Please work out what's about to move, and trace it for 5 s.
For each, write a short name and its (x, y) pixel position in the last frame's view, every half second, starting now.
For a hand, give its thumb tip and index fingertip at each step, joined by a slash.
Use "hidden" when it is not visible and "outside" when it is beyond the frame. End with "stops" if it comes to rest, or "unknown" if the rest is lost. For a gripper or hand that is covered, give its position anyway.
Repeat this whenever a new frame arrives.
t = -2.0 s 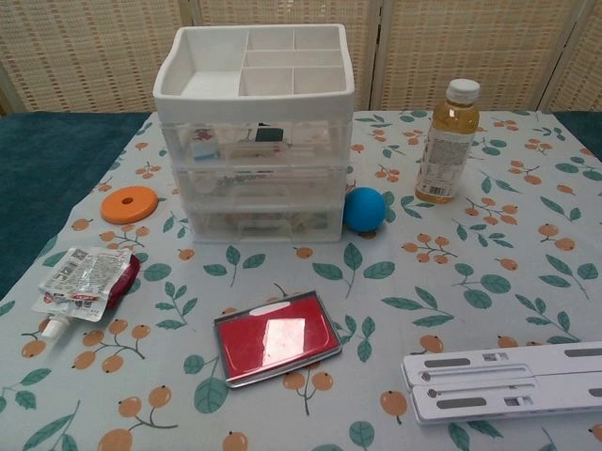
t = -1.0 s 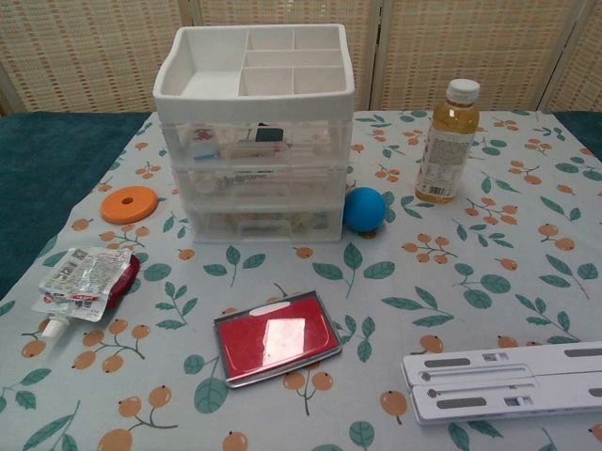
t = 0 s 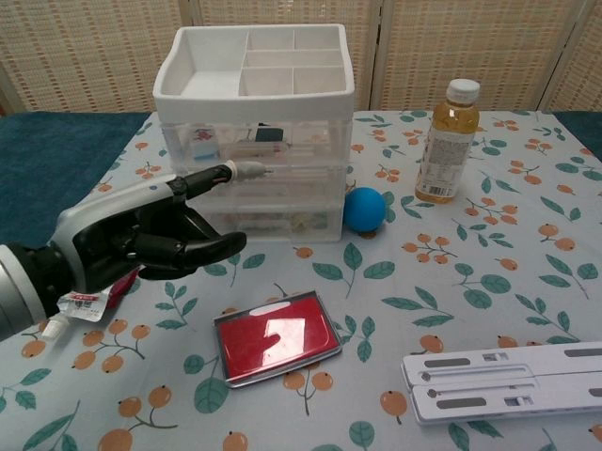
robot hand: (245, 239)/(264, 170) (274, 208)/(272, 167) (287, 194)/(281, 165) (285, 172)/(273, 154) (292, 165)/(281, 154) (290, 162)/(281, 156) (291, 137)/(287, 139) (290, 140)/(294, 140) (288, 140)/(294, 140) (287, 149)/(293, 148) (282, 161)/(293, 164)

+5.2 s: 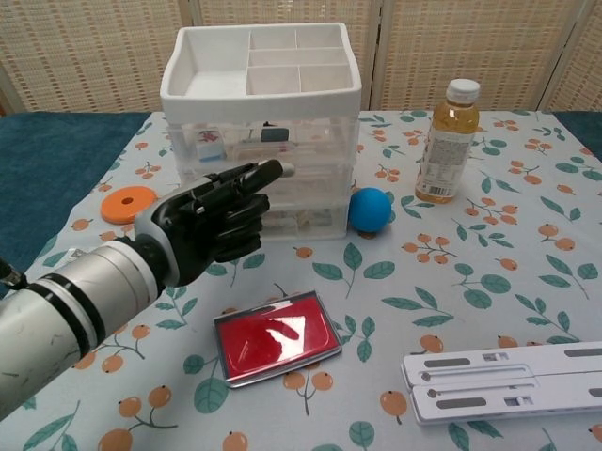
clear plastic drawer: (263, 136) (263, 136) (263, 136) (263, 136) (264, 136) (265, 137) (265, 145) (262, 156) (260, 168) (254, 176) (251, 182)
dark coffee capsule: (275, 133) (275, 133) (275, 133) (275, 133) (275, 133) (276, 134) (274, 142) (271, 155) (268, 168) (264, 178) (263, 186)
robot hand: (279, 166)/(293, 170) (231, 175)/(248, 147) (183, 159)/(198, 115) (199, 172)/(212, 121) (207, 180)/(219, 125) (214, 182)/(224, 130) (215, 185)/(222, 143) (209, 192)/(214, 159) (201, 201)/(206, 175) (194, 209)/(198, 184) (188, 218)/(198, 184)

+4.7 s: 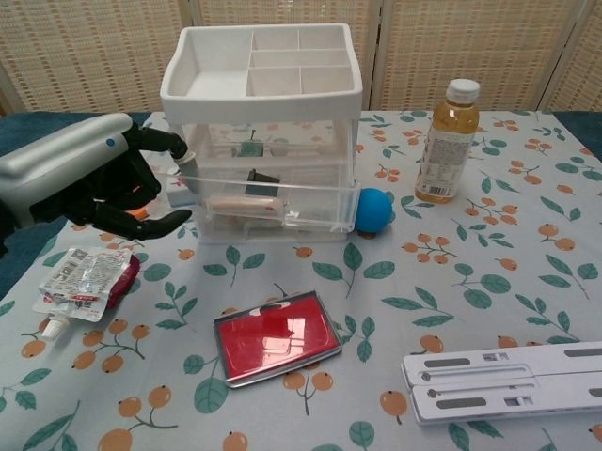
dark coffee capsule: (262, 184) (263, 187) (263, 189) (262, 190) (262, 190) (262, 190) (262, 190) (262, 190) (265, 189) (271, 190) (277, 190)
robot hand: (190, 213)/(196, 188) (185, 207)/(200, 169) (174, 140)/(203, 99) (213, 134)/(255, 82) (236, 161)/(283, 115) (231, 180)/(281, 140) (235, 191)/(286, 153) (239, 196)/(290, 161) (246, 196)/(293, 162) (252, 197)/(291, 165) (259, 198)/(289, 172)

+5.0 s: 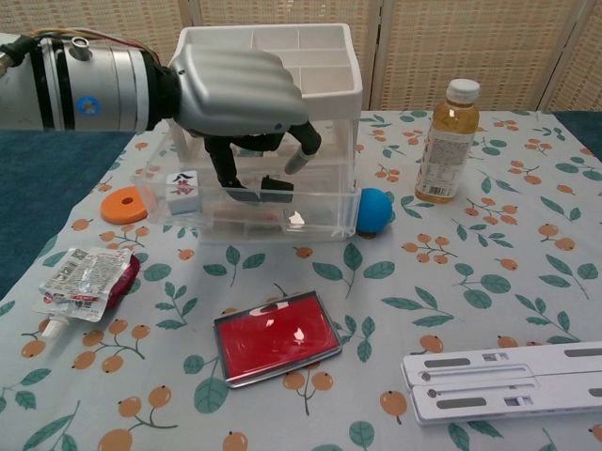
dark coffee capsule: (277, 190) (285, 185) (289, 184) (288, 171) (267, 146) (186, 101) (47, 123) (36, 178) (97, 206) (114, 226) (120, 234)
robot hand: (259, 198)/(289, 172) (272, 197)/(286, 175) (278, 195)/(286, 173) (275, 183)/(283, 159) (253, 161)/(260, 135) (174, 118)/(180, 90) (38, 140)/(39, 113) (26, 192)/(26, 171) (91, 218)/(89, 198) (60, 189)/(83, 149) outside

